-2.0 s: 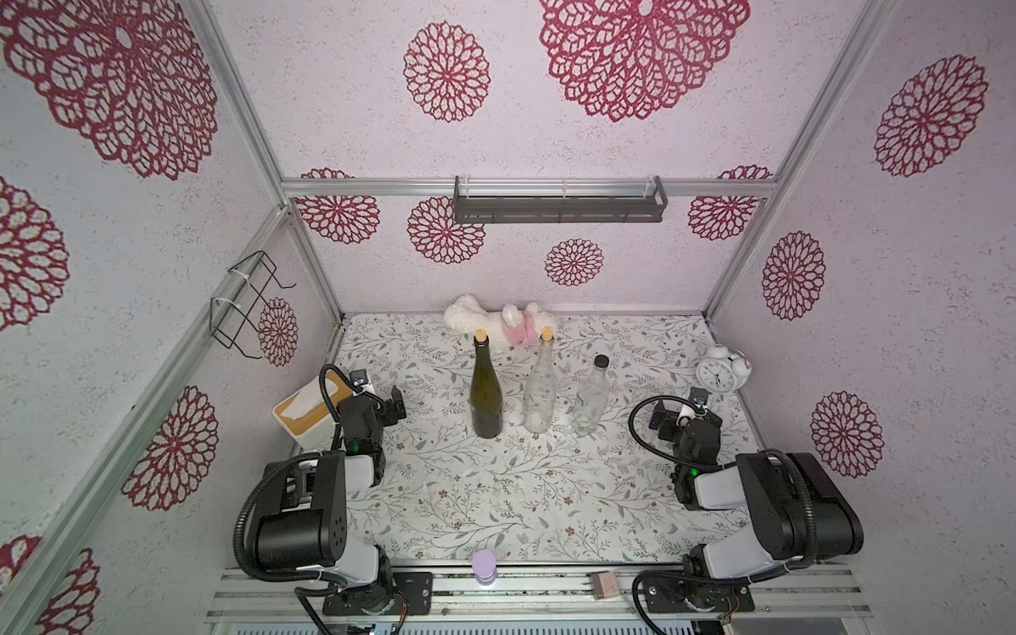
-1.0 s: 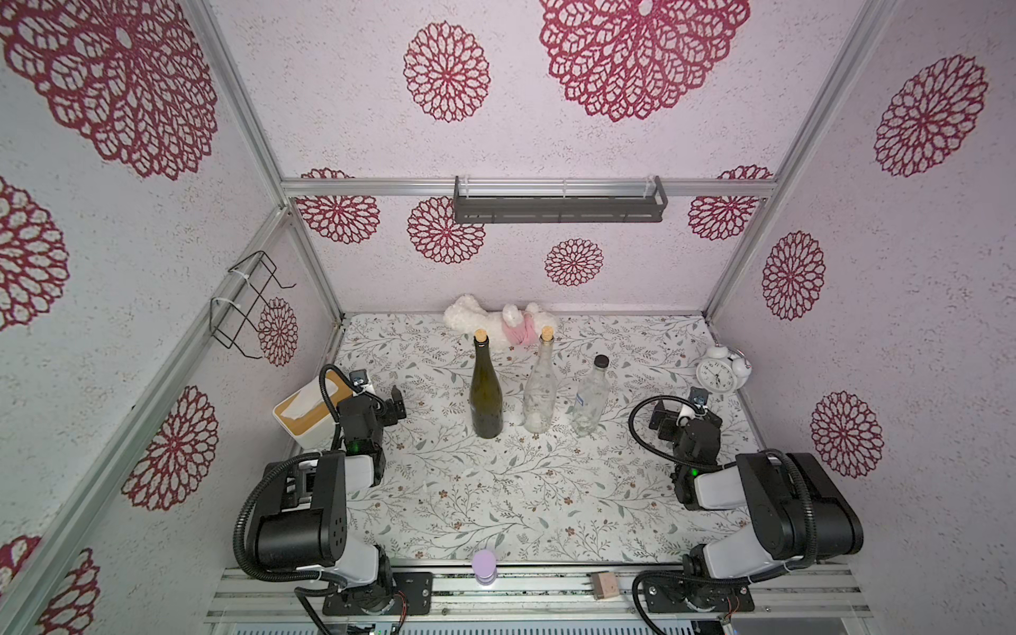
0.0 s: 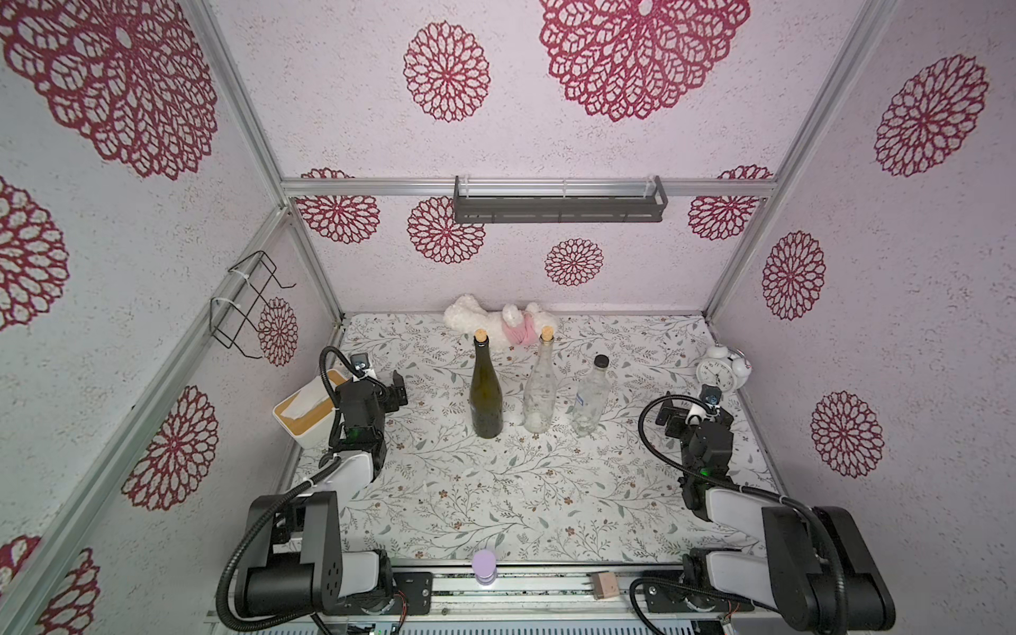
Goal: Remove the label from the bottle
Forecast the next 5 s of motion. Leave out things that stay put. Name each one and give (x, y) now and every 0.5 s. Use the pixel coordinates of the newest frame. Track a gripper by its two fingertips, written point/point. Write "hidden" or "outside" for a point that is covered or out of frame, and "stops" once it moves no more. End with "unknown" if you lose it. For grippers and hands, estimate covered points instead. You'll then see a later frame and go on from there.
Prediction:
robot's left gripper: (353, 381)/(394, 374) (346, 360)/(389, 349) (353, 365)/(397, 354) (351, 362)/(394, 349) (356, 363)/(398, 351) (359, 363)/(400, 351) stops
robot's right gripper: (669, 394)/(713, 403) (677, 382)/(723, 391) (669, 372)/(713, 381) (653, 367)/(688, 368) (618, 381)/(644, 375) (599, 380)/(620, 373) (592, 375)/(610, 368) (588, 370)/(604, 364) stops

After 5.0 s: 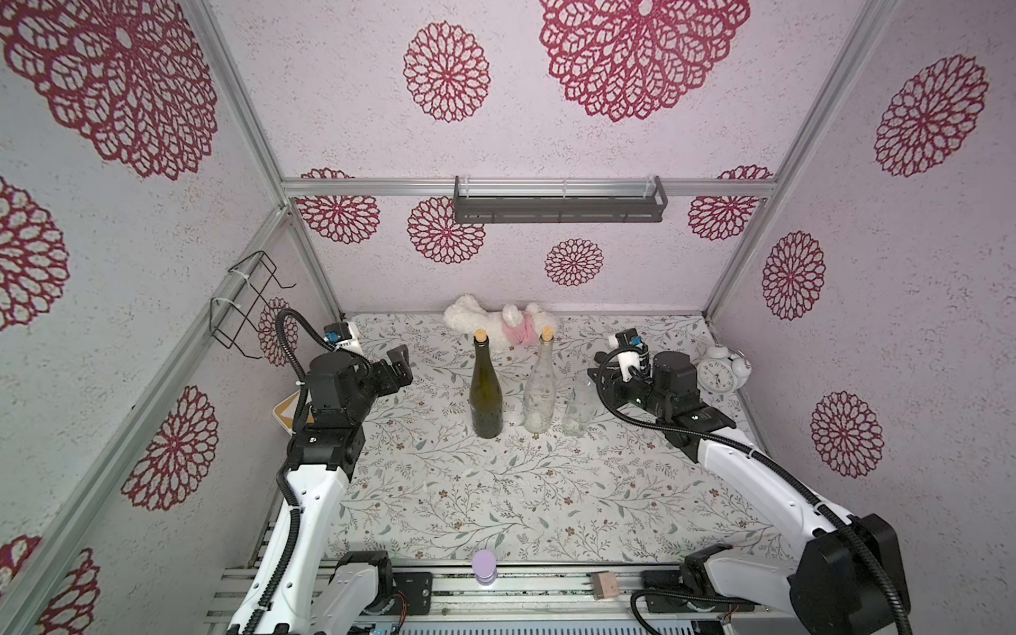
clear bottle with black cap: (583, 400) (587, 413) (576, 430) (568, 436) stops
robot's left gripper: (364, 360)/(405, 348) (369, 360)/(409, 349) (379, 358)/(420, 350) (403, 367)/(444, 365) (447, 381)/(484, 388) (496, 383)/(529, 402) (537, 389)/(567, 415) (560, 390)/(590, 417) (566, 392)/(593, 417) stops
robot's right gripper: (589, 371)/(599, 366) (591, 383)/(600, 377) (578, 401)/(587, 393) (567, 411)/(576, 402) (564, 422)/(580, 405) (583, 435)/(602, 417) (613, 413)/(638, 408) (624, 400)/(661, 402) stops

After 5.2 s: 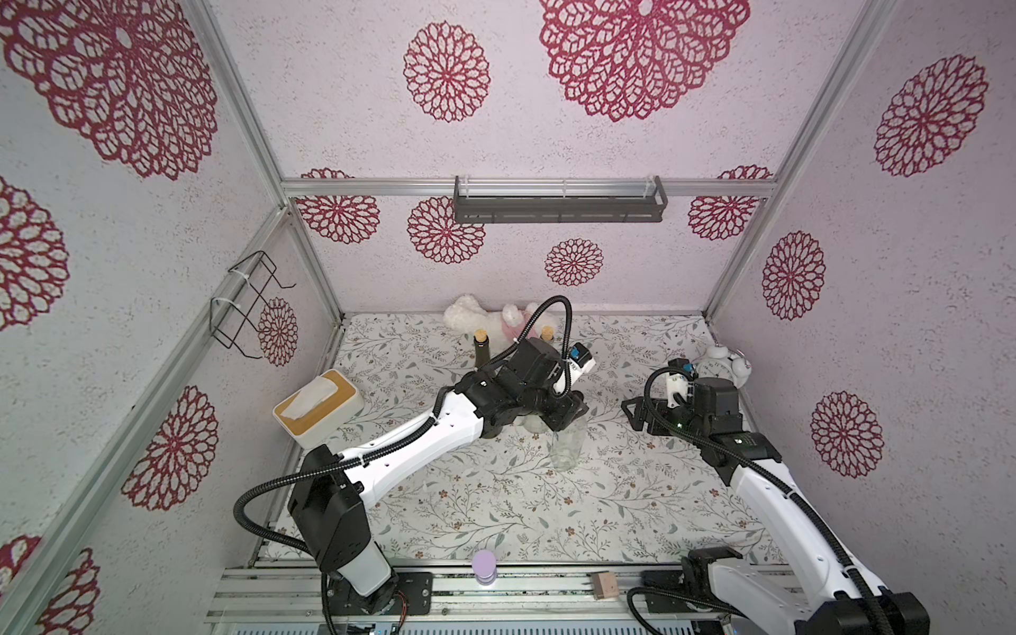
robot's left gripper: (573, 397)/(587, 411) (574, 398)/(584, 409) (573, 392)/(585, 402) (576, 379)/(591, 384) (572, 390)/(587, 392) (569, 390)/(598, 394) (561, 389)/(608, 400) (551, 382)/(588, 402) (566, 384)/(593, 410) (570, 377)/(596, 402) (576, 378)/(598, 401)

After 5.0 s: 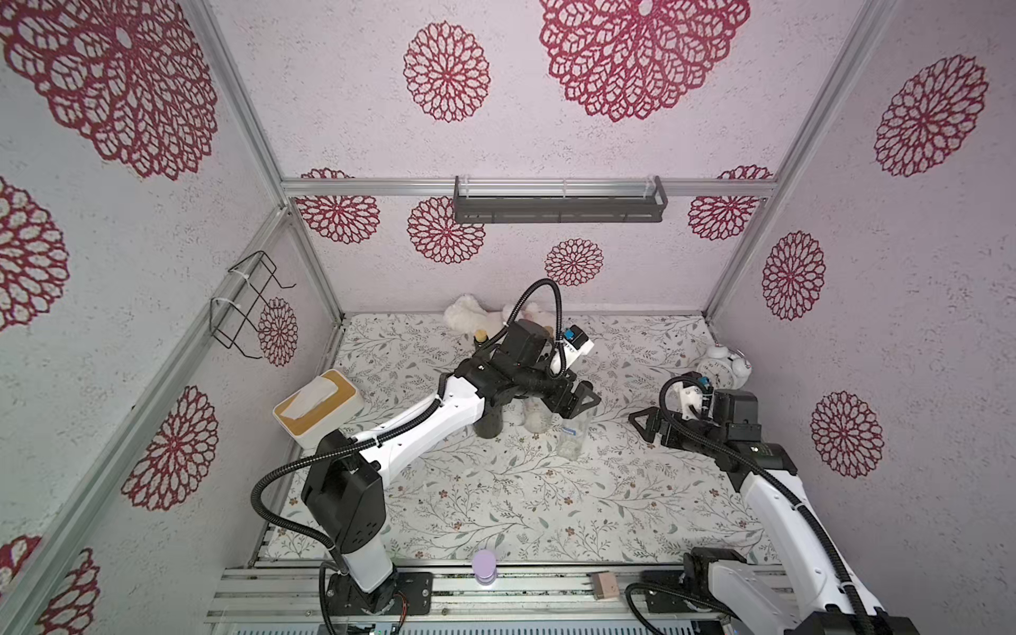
robot's left gripper: (576, 378)/(598, 401) (582, 388)/(597, 405) (583, 387)/(594, 398) (588, 384)/(600, 394) (575, 376)/(590, 381) (580, 391)/(595, 394) (576, 392)/(603, 397) (570, 382)/(617, 394) (566, 389)/(605, 414) (567, 377)/(595, 406) (576, 378)/(604, 407)

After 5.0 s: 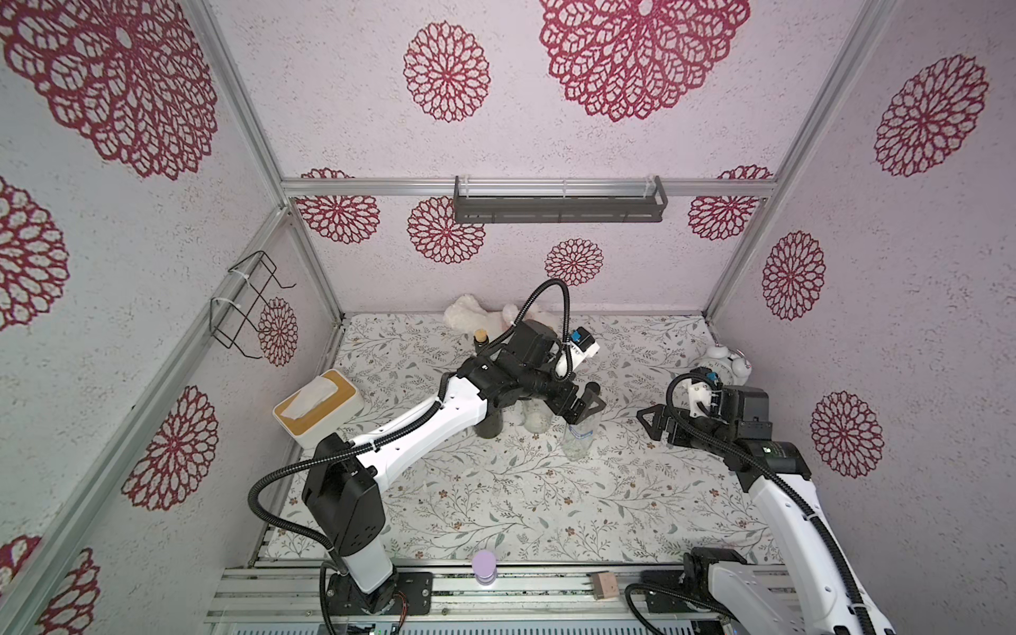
robot's left gripper: (576, 378)/(604, 407) (588, 382)/(611, 408) (591, 388)/(606, 405) (592, 385)/(601, 395) (590, 387)/(601, 396) (588, 367)/(603, 372) (587, 380)/(601, 385) (587, 381)/(605, 386) (584, 378)/(614, 387) (573, 382)/(617, 399) (579, 379)/(623, 400)

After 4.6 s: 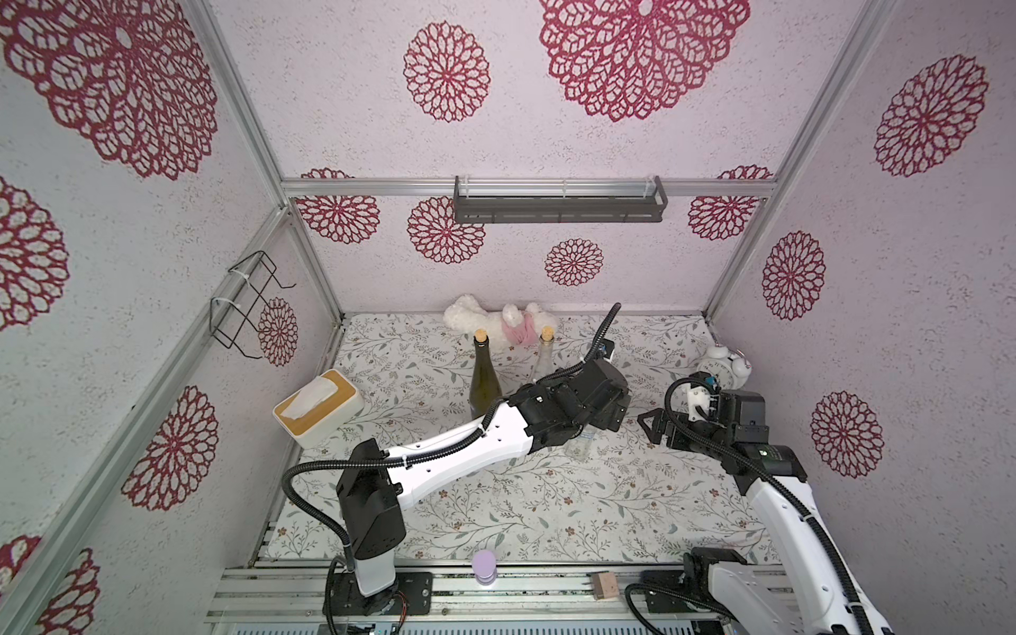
robot's left gripper: (575, 381)/(619, 398) (578, 378)/(621, 399) (578, 372)/(616, 399) (578, 381)/(607, 410) (583, 380)/(610, 411) (584, 382)/(607, 407) (588, 385)/(605, 404) (592, 386)/(602, 398) (590, 380)/(600, 388) stops

